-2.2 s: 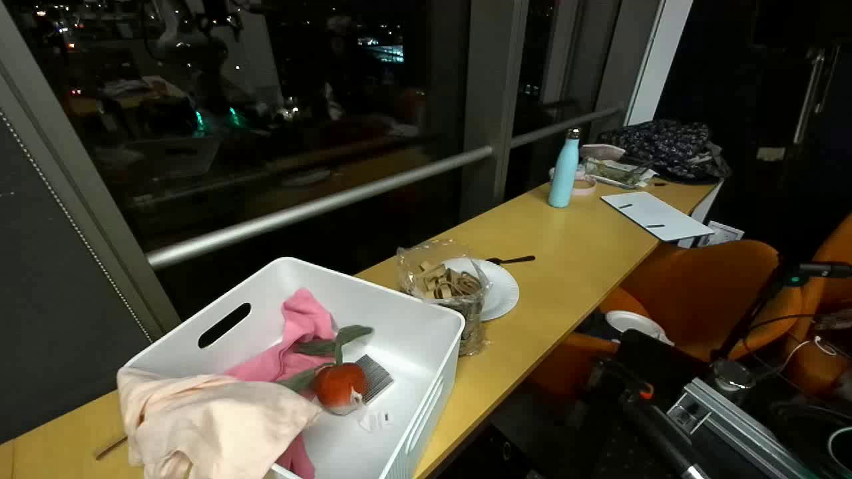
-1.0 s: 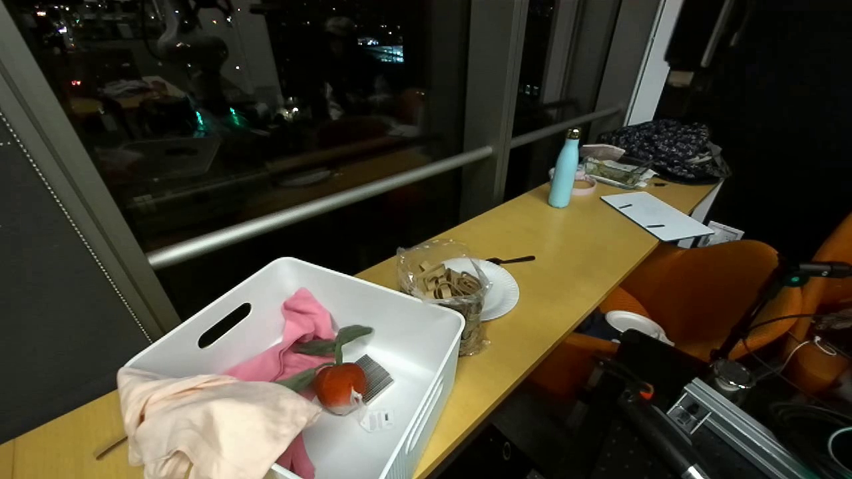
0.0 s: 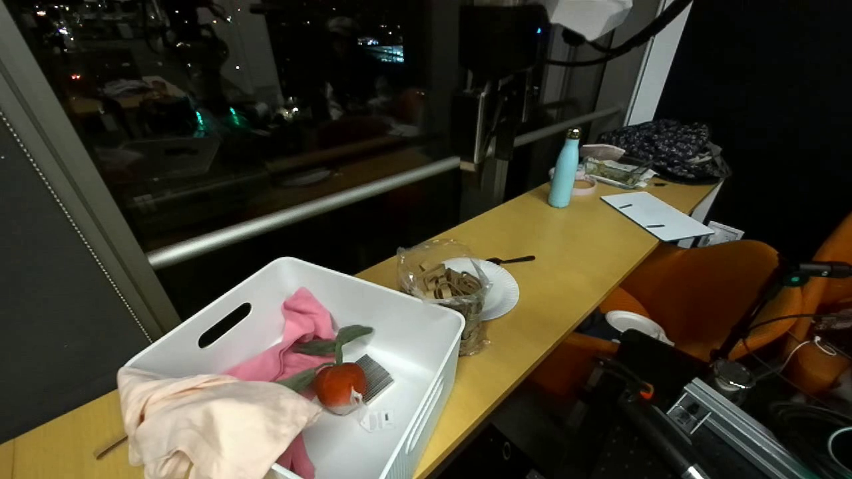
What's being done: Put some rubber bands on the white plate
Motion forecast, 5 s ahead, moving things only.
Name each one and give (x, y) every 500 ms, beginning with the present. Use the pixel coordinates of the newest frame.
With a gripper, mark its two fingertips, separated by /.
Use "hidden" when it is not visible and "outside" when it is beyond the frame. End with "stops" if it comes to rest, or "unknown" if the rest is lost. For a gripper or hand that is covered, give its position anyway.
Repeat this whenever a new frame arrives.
gripper: (504, 158)/(476, 186) (487, 188)/(458, 216) (486, 192)/(460, 218) (474, 209)/(463, 219) (438, 222)/(438, 222) (432, 258)/(432, 258) (445, 289)/(444, 289) (446, 282)/(435, 290) (469, 280)/(441, 300) (481, 283)/(452, 301) (481, 278)/(451, 294)

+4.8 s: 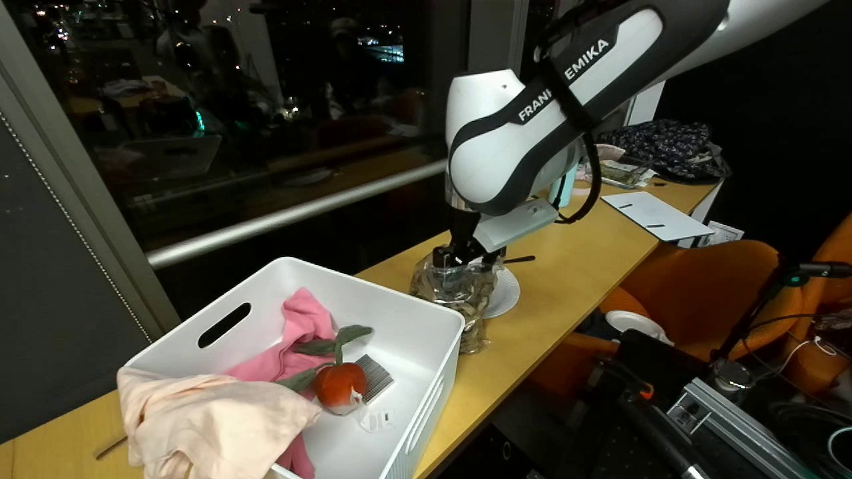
clear plastic bag of rubber bands: (453, 305) (451, 301) (453, 297) (454, 294) (457, 290) stops
small clump of tan rubber bands: (457, 302) (454, 301) (466, 289) (478, 276) (488, 259) (493, 232) (495, 207) (499, 204) (491, 220) (476, 245) (465, 263)
large clump of tan rubber bands: (451, 305) (450, 302) (451, 298) (453, 293) (455, 289) stops
gripper: (485, 277)/(454, 295) (473, 283)/(455, 292) (462, 290)/(459, 292) (481, 285)/(478, 287) (503, 246)/(500, 247) (501, 223)/(497, 224) (495, 200)/(491, 201) (508, 194)/(504, 194) (481, 205)/(478, 205) (475, 236)/(472, 236) (471, 259)/(469, 260)

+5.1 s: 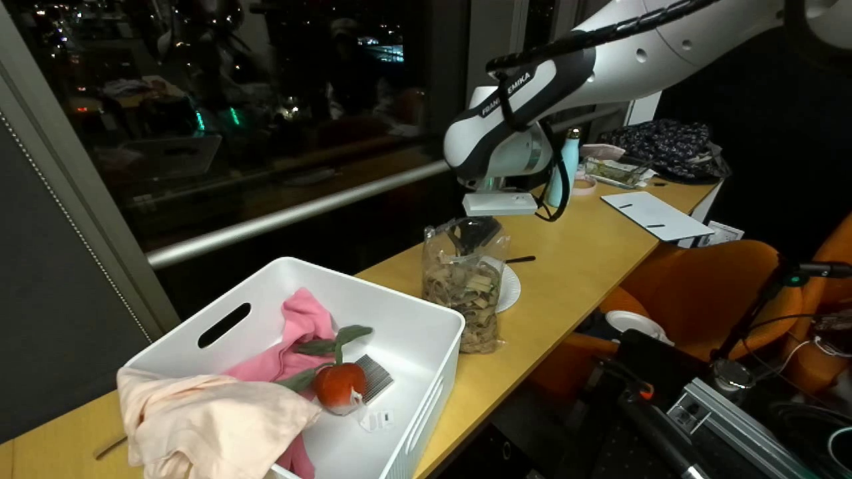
gripper: (469, 261)/(466, 261) (474, 262)/(456, 264) (501, 251)/(465, 258) (532, 207)/(492, 214) (512, 174)/(470, 181) (468, 185)/(449, 189) (456, 222)/(456, 222) (454, 247)/(454, 248) (461, 267)/(461, 267) (481, 275)/(472, 278) (488, 272)/(468, 279)

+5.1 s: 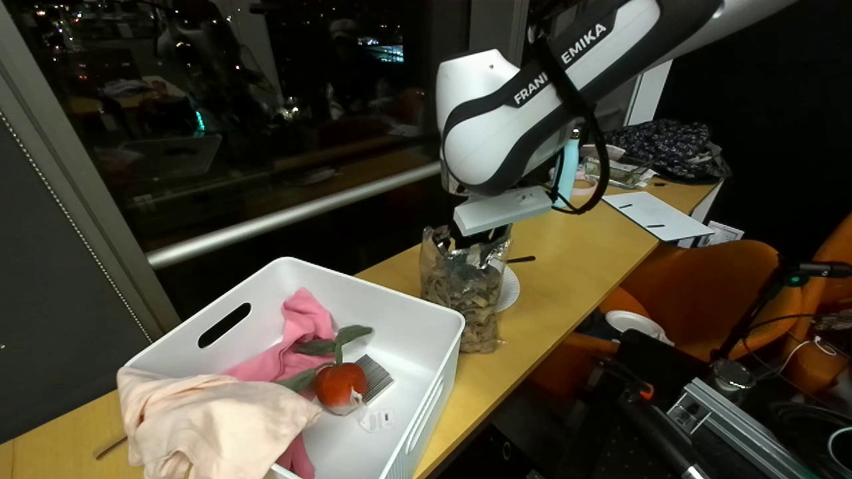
large clump of tan rubber bands: (462, 289) (457, 299) (453, 307) (457, 301) (471, 274) (478, 245) (484, 218) (495, 195) (491, 190) (466, 229) (463, 254)
gripper: (485, 271)/(465, 278) (466, 280)/(442, 289) (466, 297)/(447, 305) (463, 296)/(459, 298) (483, 272)/(478, 274) (486, 240)/(480, 241) (486, 216)/(480, 217) (504, 187)/(499, 187) (496, 186)/(491, 186) (468, 234)/(463, 234) (475, 264)/(470, 265)

